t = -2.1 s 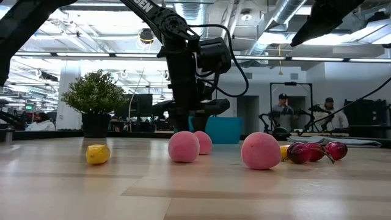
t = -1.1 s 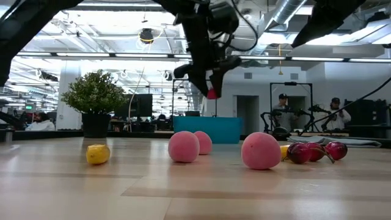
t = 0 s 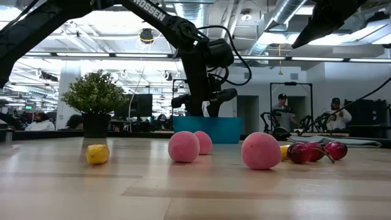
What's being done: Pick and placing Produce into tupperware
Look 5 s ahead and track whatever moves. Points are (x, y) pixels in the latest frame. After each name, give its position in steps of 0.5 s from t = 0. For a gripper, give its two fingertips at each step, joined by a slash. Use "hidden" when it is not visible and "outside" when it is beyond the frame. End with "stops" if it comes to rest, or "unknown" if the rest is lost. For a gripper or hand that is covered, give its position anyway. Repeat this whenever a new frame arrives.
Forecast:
robot's left gripper: (205, 128)/(214, 128) (205, 128)/(216, 128) (208, 101)/(219, 100) (217, 76)/(229, 71) (182, 57)/(193, 47) (169, 92)/(176, 86) (188, 120)/(197, 115) (174, 141)/(180, 141) (184, 140)/(190, 139) (188, 144)/(195, 144) (184, 158)/(190, 160)
robot's right gripper: (295, 44)/(295, 46) (295, 44)/(295, 46) (294, 44)/(294, 46) (292, 47)/(292, 48) (290, 53)/(290, 53) stops

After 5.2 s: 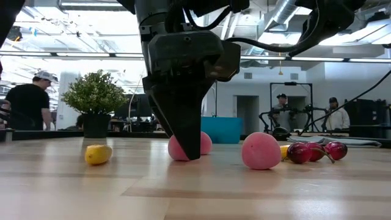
pink peach: (183, 146) (183, 145) (184, 145) (186, 142) (199, 113) (208, 95) (211, 95) (218, 105) hidden hidden hidden
robot's left gripper: (184, 158)/(190, 160) (186, 158)/(190, 159) (186, 158)/(191, 159) (186, 158)/(191, 159) (204, 123)/(211, 120) (208, 96)/(212, 95) (211, 100)/(215, 100) (226, 118)/(231, 119) (220, 122)/(229, 124) (226, 101)/(237, 101) (215, 61)/(226, 55)

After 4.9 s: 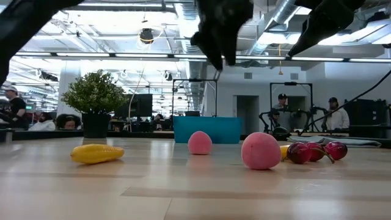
pink peach: (200, 143) (200, 143) (200, 143) (200, 143) (200, 143) (201, 143) (212, 128) hidden hidden hidden hidden
robot's left gripper: (220, 71)/(231, 66) (200, 36)/(210, 20) (197, 66)/(206, 57) (195, 129)/(200, 132) (198, 148)/(202, 153) (203, 151)/(206, 155) (209, 147)/(213, 148) (232, 2)/outside outside outside outside

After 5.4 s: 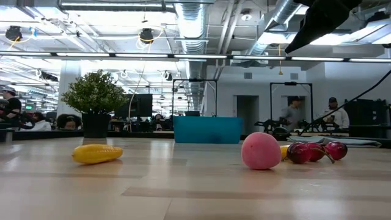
robot's left gripper: outside outside outside (203, 60)/(209, 58) (203, 122)/(210, 121) (203, 131)/(211, 130) (207, 129)/(218, 127) (219, 107)/(229, 105) (230, 76)/(240, 71) (249, 60)/(262, 53) (269, 112)/(287, 110)

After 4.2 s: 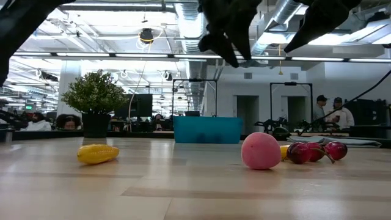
robot's left gripper: (239, 67)/(249, 61) (257, 77)/(272, 71) (260, 127)/(279, 126) (254, 127)/(275, 128) (257, 125)/(278, 126) (253, 127)/(274, 129) (251, 126)/(276, 129) (251, 129)/(277, 133) (246, 142)/(272, 148) (212, 116)/(229, 124) (215, 106)/(233, 109)

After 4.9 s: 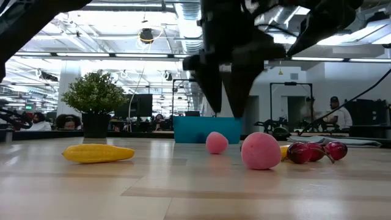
robot's left gripper: (217, 112)/(236, 118) (223, 98)/(245, 98) (210, 74)/(226, 72) (182, 41)/(193, 35) (209, 85)/(217, 82) (215, 122)/(222, 124) (220, 135)/(226, 141) (220, 140)/(226, 145) stops

